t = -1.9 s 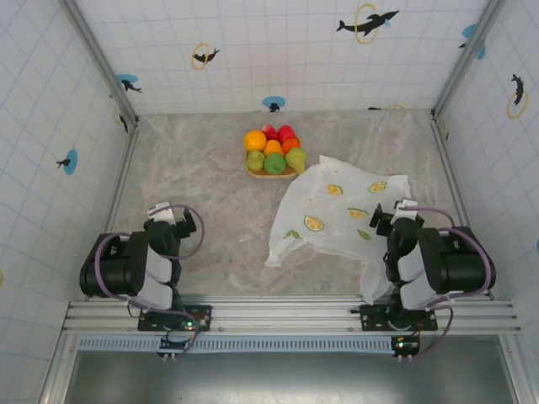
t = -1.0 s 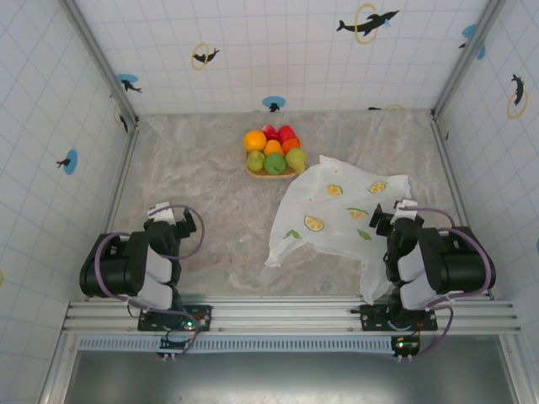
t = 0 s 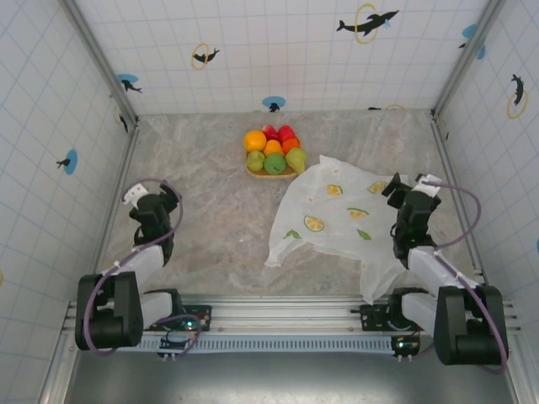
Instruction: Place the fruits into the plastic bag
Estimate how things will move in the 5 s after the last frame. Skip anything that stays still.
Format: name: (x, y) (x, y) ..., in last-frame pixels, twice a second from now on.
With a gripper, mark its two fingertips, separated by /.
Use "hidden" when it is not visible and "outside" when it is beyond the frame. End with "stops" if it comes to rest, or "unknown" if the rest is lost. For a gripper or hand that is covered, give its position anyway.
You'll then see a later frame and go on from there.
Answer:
white plastic bag with lemon print: (344, 217) (344, 217) (344, 217) (345, 217) (356, 215) (360, 210) (359, 208) (357, 199) (356, 194) (359, 200) (354, 197)
robot's left gripper: (142, 200)/(164, 182) (172, 172)/(191, 156) (241, 207)/(263, 207) (265, 251)/(282, 259) (294, 235)/(294, 235) (289, 208)/(289, 208) (290, 209)/(290, 209) (290, 187)/(298, 191) (257, 152)/(280, 158) (229, 167)/(252, 164) (233, 159)/(255, 155)
robot's right gripper: (397, 174)/(426, 188) (367, 166)/(397, 173) (336, 190)/(365, 190) (335, 216)/(361, 218) (335, 212)/(362, 209) (322, 212)/(347, 197) (332, 221)/(353, 207) (347, 189)/(347, 189) (355, 180)/(355, 180) (357, 180)/(357, 180) (353, 176)/(353, 176)

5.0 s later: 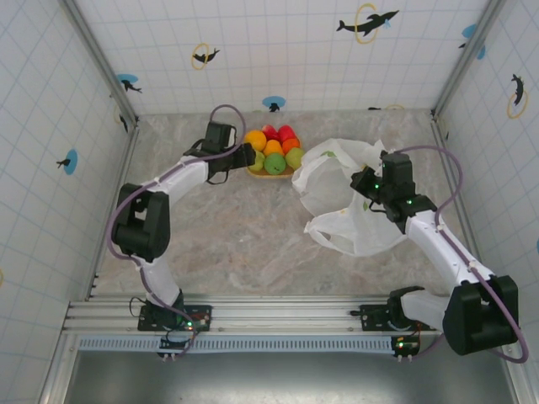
yellow-green apple: (255, 161) (255, 162) (257, 163) (257, 162) (251, 164) (269, 185) (296, 198) (320, 199) (330, 207) hidden hidden
robot's left gripper: (233, 159)/(255, 155) (244, 155)/(263, 151) (249, 155)/(265, 154) (254, 155)/(263, 155) (249, 154)/(256, 154) (241, 169)/(247, 169) (311, 197)/(316, 200) (318, 190)/(324, 192) (331, 203)/(336, 204) (335, 203)/(349, 206) (305, 212)/(320, 216)
robot's right gripper: (353, 176)/(353, 176) (352, 180)/(352, 180) (352, 182)/(352, 182) (352, 184)/(352, 184) (353, 184)/(353, 184) (352, 184)/(352, 184) (346, 184)/(346, 184) (338, 183)/(338, 183) (337, 182)/(337, 182) (345, 184)/(345, 184) (350, 188)/(350, 188)

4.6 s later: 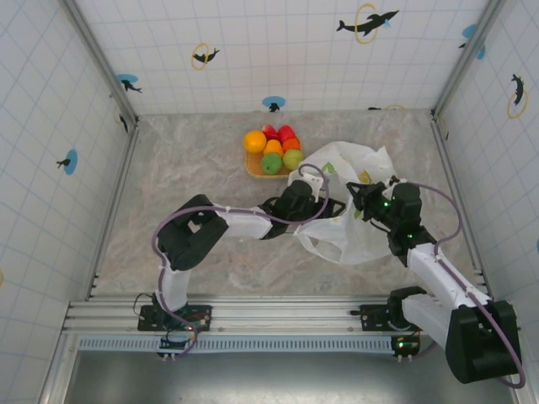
white plastic bag with lemon print: (349, 204) (352, 205) (355, 207) (358, 208) (359, 209) (358, 208) stops
robot's left gripper: (331, 203)/(344, 207) (305, 213)/(321, 217) (312, 217)/(328, 218) (316, 221)/(330, 221) (329, 217)/(330, 217) (316, 211)/(326, 214) (291, 200)/(304, 206) (259, 159)/(280, 161) stops

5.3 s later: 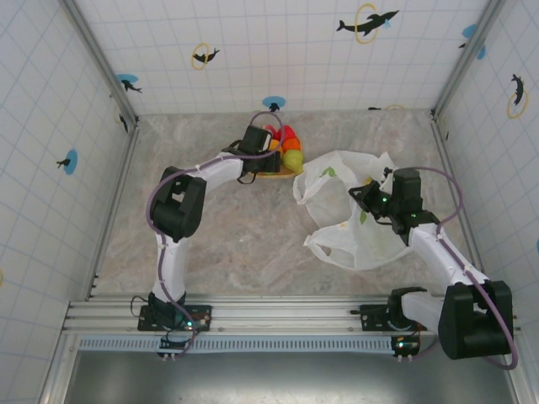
white plastic bag with lemon print: (355, 210) (355, 208) (354, 209) (351, 208) (352, 207) (357, 206) (358, 206) (358, 206) (359, 207) (360, 202) (357, 198)
green apple: (269, 163) (258, 171) (302, 199) (331, 209) hidden hidden hidden hidden hidden hidden hidden
robot's left gripper: (261, 162)/(280, 162) (251, 168)/(268, 168) (295, 209)/(309, 216) (332, 205)/(346, 211) (340, 200)/(355, 200) (341, 200)/(359, 201) (312, 200)/(332, 202) (316, 220)/(334, 223) (327, 226)/(335, 226) (334, 224)/(334, 224) (338, 209)/(338, 209)
robot's right gripper: (350, 190)/(350, 190) (351, 188)/(351, 188) (348, 188)/(348, 188) (344, 182)/(344, 182) (345, 191)/(345, 191) (349, 188)/(349, 188) (352, 188)/(352, 188) (351, 189)/(351, 189) (353, 191)/(353, 191) (356, 191)/(356, 191) (375, 168)/(375, 168)

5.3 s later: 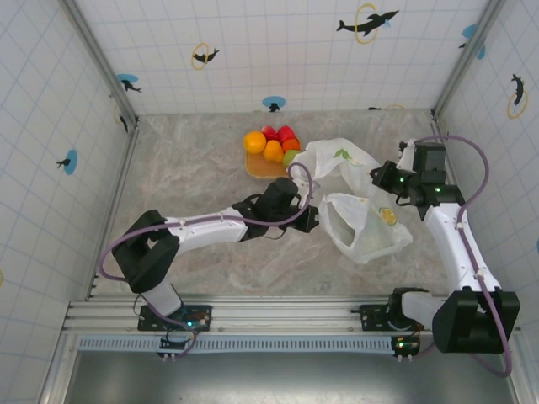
large orange: (254, 142) (254, 142) (254, 142) (254, 142) (254, 142) (254, 142) (254, 142) (254, 142) (254, 142) (254, 143) (263, 166)
robot's left gripper: (325, 219)/(325, 219) (294, 222)/(309, 228) (259, 183)/(278, 187) (232, 148)/(257, 143) (239, 138)/(263, 135) (242, 141)/(266, 139) (245, 141)/(264, 139) (244, 141)/(265, 140) (244, 142)/(265, 141) (244, 143)/(265, 142) (241, 142)/(261, 141)
robot's right gripper: (371, 172)/(371, 172) (366, 172)/(366, 172) (363, 169)/(363, 169) stops

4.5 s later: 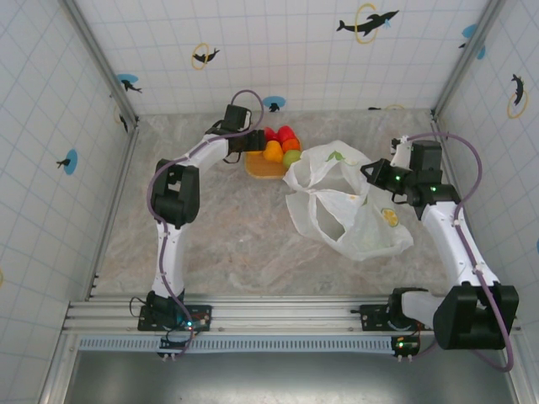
large orange: (254, 143) (263, 166) (271, 189) (287, 196) (309, 192) (330, 188) (342, 190) (347, 196) (349, 198) stops
robot's left gripper: (244, 143)/(265, 142) (241, 142)/(261, 141) (233, 173)/(253, 172) (296, 208)/(313, 215) (307, 197)/(324, 203) (325, 192)/(342, 195) (333, 187)/(354, 189) (314, 184)/(333, 187) (272, 175)/(291, 182) (250, 157)/(272, 152) (274, 168)/(295, 162)
robot's right gripper: (361, 169)/(361, 169) (362, 168)/(362, 168) (359, 171)/(359, 171) (354, 166)/(354, 166) (351, 171)/(351, 171) (346, 171)/(346, 171) (349, 173)/(349, 173) (356, 176)/(356, 176) (355, 176)/(355, 176) (354, 177)/(354, 177) (360, 177)/(360, 177)

